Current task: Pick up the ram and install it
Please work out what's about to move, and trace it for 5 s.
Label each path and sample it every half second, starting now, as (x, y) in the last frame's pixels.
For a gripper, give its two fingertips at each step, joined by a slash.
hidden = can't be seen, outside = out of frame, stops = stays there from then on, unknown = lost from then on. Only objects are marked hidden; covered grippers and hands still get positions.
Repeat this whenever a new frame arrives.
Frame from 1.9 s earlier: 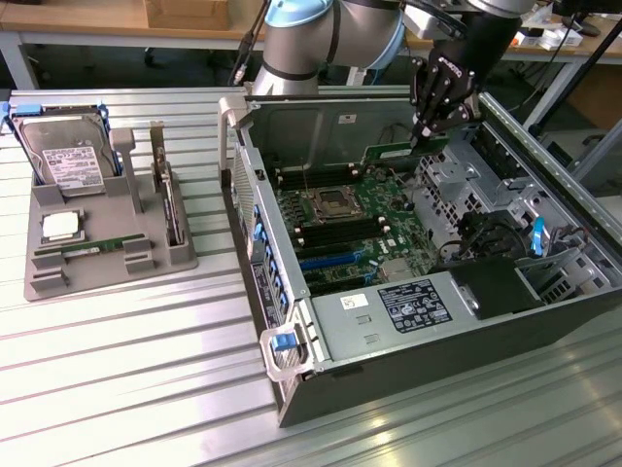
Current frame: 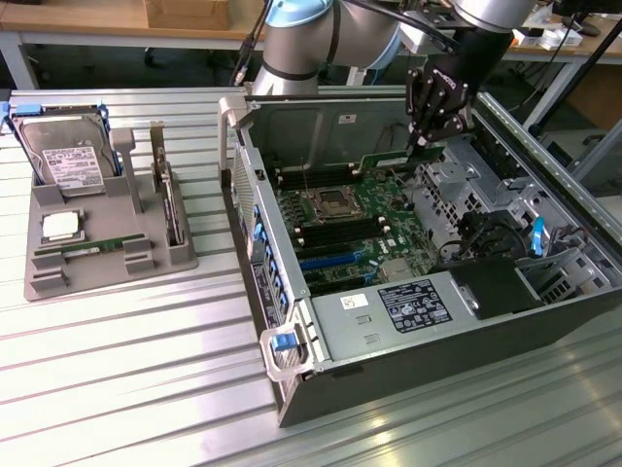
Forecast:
green RAM stick: (401, 160) (400, 162) (399, 164) (396, 170) (395, 173) (395, 174) (393, 177) (392, 179) (391, 182) (389, 185) (389, 187)
gripper: (411, 151)/(411, 152) (410, 153)/(410, 154) (408, 156)/(409, 157) (407, 159)/(408, 160) (404, 166)/(404, 166) (403, 167)/(404, 168) (402, 169)/(403, 170) (401, 172)/(401, 173) (399, 175)/(400, 176) (398, 178)/(399, 179) (397, 180)/(397, 181)

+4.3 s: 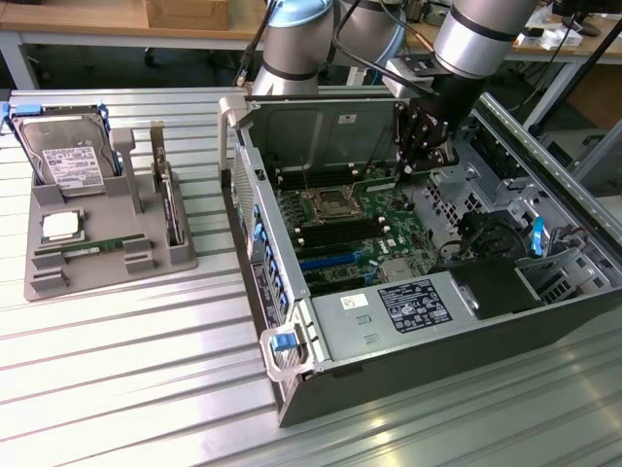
green RAM stick: (390, 184) (389, 186) (388, 188) (387, 190) (383, 192) (375, 195) (369, 201) (365, 207) (361, 215) (356, 220) (351, 224)
gripper: (398, 177)/(399, 178) (397, 180)/(398, 180) (396, 181)/(397, 182) (395, 183)/(396, 184) (391, 185)/(392, 186) (383, 188)/(384, 188) (377, 195)/(378, 196) (373, 202)/(373, 203) (368, 209)/(368, 210) (363, 214)/(364, 215) (361, 217)/(361, 218)

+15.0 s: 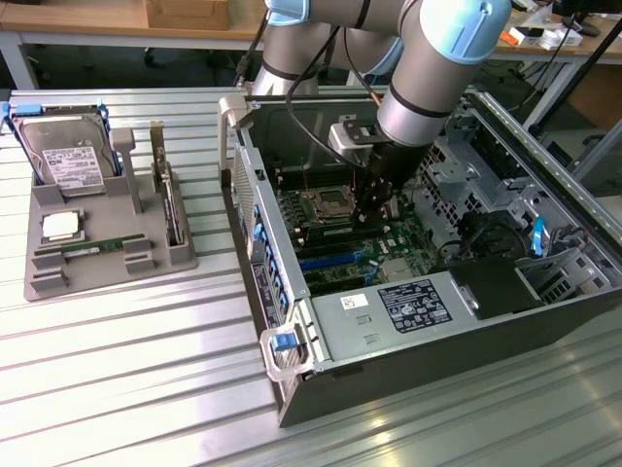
gripper: (356, 222)/(357, 223) (356, 223)/(356, 224) (356, 224)/(356, 225) (354, 221)/(358, 229) (359, 215)/(360, 218) (383, 213)/(383, 214) (408, 209)/(408, 210) (414, 200)/(414, 201) (416, 196)/(416, 197) (416, 196)/(416, 197) (398, 202)/(398, 202)

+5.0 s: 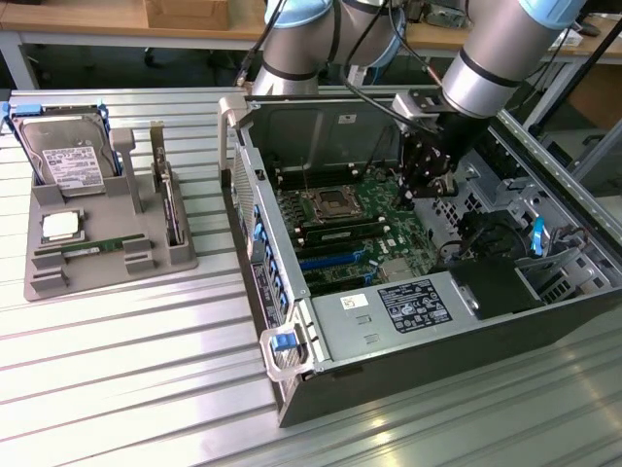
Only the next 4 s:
gripper: (398, 202)/(398, 202) (385, 215)/(386, 216) (383, 219)/(383, 220) (384, 222)/(384, 222) (383, 215)/(383, 216) (364, 218)/(364, 218) (333, 223)/(333, 224) (316, 229)/(316, 230) (315, 232)/(315, 232)

